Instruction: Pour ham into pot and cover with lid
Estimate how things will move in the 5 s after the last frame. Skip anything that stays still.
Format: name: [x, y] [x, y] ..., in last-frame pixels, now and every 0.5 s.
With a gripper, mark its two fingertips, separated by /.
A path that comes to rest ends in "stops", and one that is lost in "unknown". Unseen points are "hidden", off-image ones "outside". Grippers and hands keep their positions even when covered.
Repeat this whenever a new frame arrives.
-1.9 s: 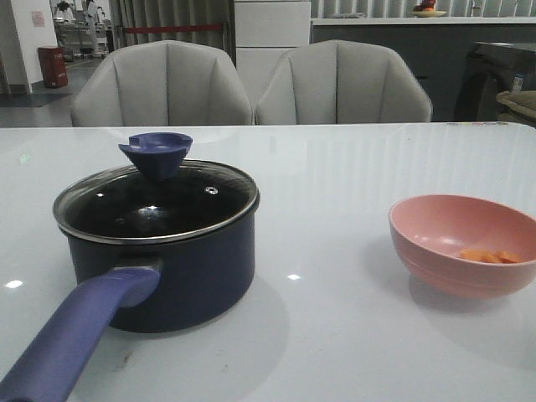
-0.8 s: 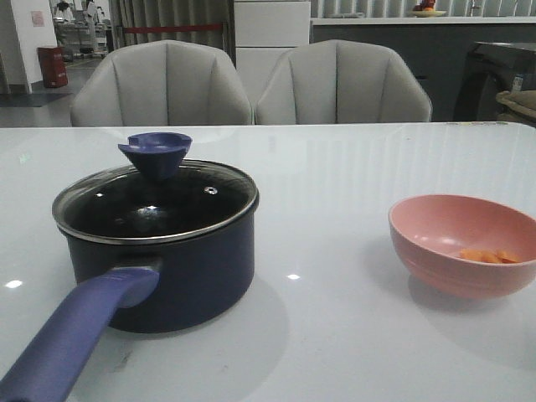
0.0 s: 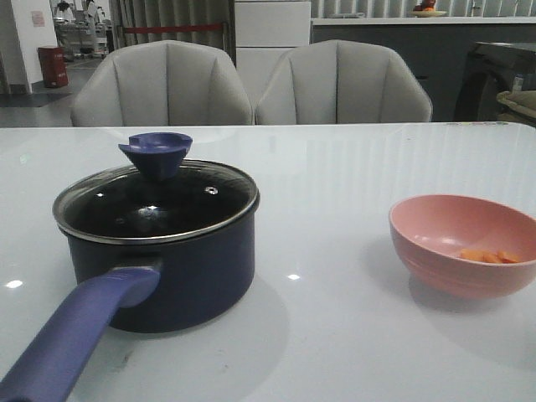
robot's left gripper: outside outside outside outside outside [99, 64]/[168, 50] [133, 101]/[201, 92] [150, 110]/[221, 99] [163, 157]/[233, 150] [164, 157]/[229, 151] [171, 155]/[219, 151]

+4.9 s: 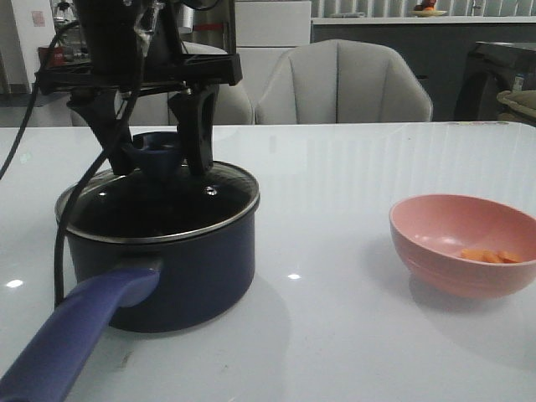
glass lid with blue knob: [157, 193] [172, 163] [138, 142] [73, 172] [7, 212] [2, 229] [5, 258] [7, 258] stops
robot's left gripper: [171, 156]/[219, 152] [181, 122]/[228, 117] [148, 103]/[194, 104] [19, 86]/[68, 87] outside outside outside outside outside outside outside

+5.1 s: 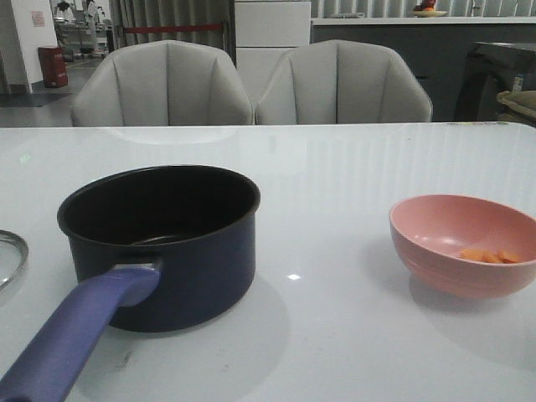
pink bowl: [466, 245] [466, 245] [466, 245] [466, 245] [466, 245] [466, 245] [465, 244] [462, 240] [443, 197] [315, 125] [223, 103]
orange ham slices: [490, 258] [490, 258] [490, 258] [490, 258] [490, 258] [490, 258] [487, 257] [481, 252] [437, 210] [311, 148] [221, 138]
robot's right gripper: outside outside outside outside outside outside [526, 205]/outside [521, 237]/outside [508, 185]/[525, 186] [374, 111]/[390, 111] [280, 101]/[296, 99]

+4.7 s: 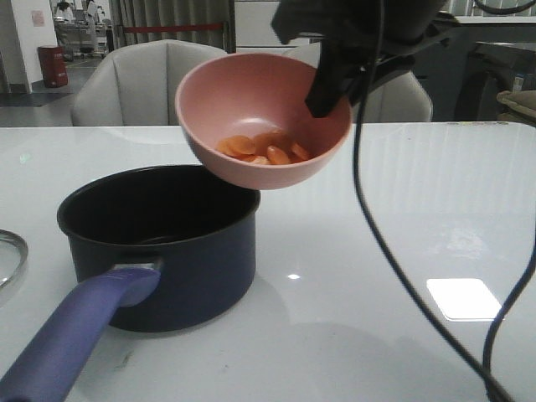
pink bowl: [264, 121] [203, 95] [181, 90] [155, 83] [123, 69] [125, 47] [126, 25] [152, 26] [206, 55] [270, 87] [358, 131]
orange ham slices: [263, 150] [201, 133] [188, 134] [170, 133] [142, 131] hidden hidden hidden hidden hidden hidden
robot's right gripper: [328, 105]/[345, 104] [263, 80]/[279, 79] [238, 51]/[254, 49] [192, 37]/[207, 26] [174, 29]/[189, 17] outside outside outside [230, 34]/[248, 29] [353, 80]/[368, 79] [482, 118]/[499, 118]

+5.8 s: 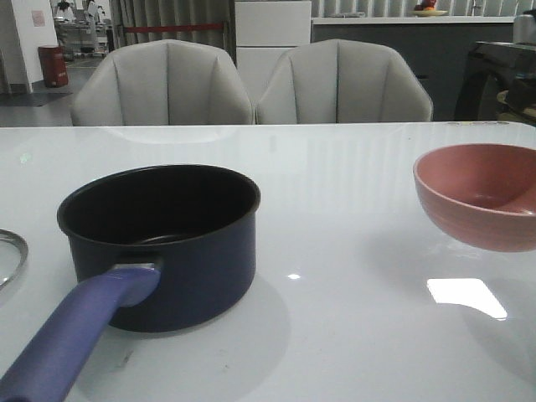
pink bowl: [489, 197] [484, 223] [481, 243] stops
robot's right gripper: outside outside [530, 128]/outside outside outside outside outside stops

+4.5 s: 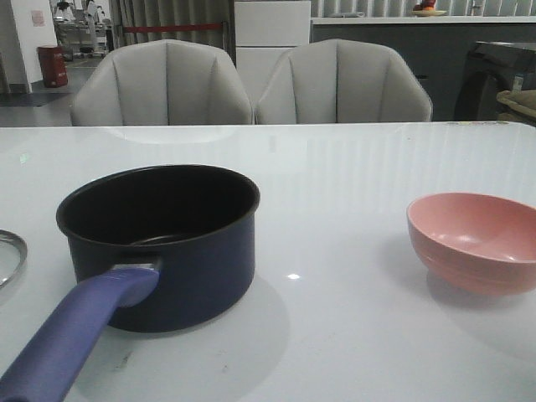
glass lid with blue knob: [10, 258] [10, 258] [10, 258] [10, 258] [10, 258] [10, 258] [10, 258] [10, 258] [21, 219] [33, 173] [42, 140]
robot's left gripper: outside outside outside outside outside outside outside outside outside outside [79, 90]/[116, 88]

